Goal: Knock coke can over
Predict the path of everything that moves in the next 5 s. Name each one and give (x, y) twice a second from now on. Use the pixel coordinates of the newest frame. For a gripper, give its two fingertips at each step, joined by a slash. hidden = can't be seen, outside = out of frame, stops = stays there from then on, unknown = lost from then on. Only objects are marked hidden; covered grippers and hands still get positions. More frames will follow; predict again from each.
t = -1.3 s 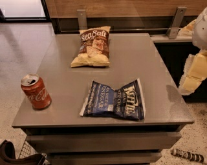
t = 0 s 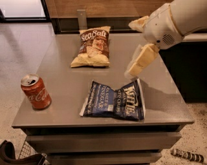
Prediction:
robot gripper: (128, 76)/(130, 25) (107, 82)/(113, 34) (93, 86)/(102, 39) (82, 89)/(93, 42) (68, 92)/(82, 47) (55, 98)/(71, 53) (42, 103)/(60, 59) (30, 109)/(51, 65) (27, 107)/(44, 70) (25, 100)/(37, 76) (24, 98)/(34, 78)

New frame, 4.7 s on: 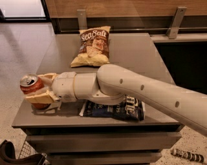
red coke can: (36, 92) (34, 93) (37, 88) (42, 79) (47, 73) (52, 72) (55, 73) (59, 78) (57, 83) (55, 85) (55, 86)
robot gripper: (25, 98)/(35, 78) (23, 99)/(33, 79) (26, 94)/(35, 75) (31, 86)/(38, 67) (36, 80)/(43, 63) (40, 79)/(46, 63) (44, 80)/(49, 64) (48, 85)/(53, 69) (47, 92)/(52, 76) (46, 95)/(51, 78) (46, 96)/(51, 79)

